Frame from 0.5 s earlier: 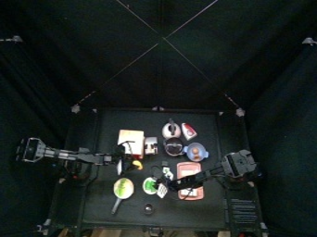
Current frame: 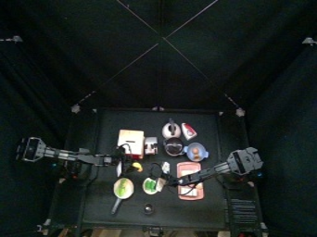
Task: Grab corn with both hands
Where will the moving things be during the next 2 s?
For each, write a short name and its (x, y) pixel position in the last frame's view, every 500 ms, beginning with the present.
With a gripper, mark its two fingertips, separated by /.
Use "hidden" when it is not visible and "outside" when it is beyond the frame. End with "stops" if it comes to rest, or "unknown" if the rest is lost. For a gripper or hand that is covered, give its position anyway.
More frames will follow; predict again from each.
robot's right gripper: (147, 178)/(149, 170) (144, 178)/(147, 167) (141, 178)/(144, 167) stops

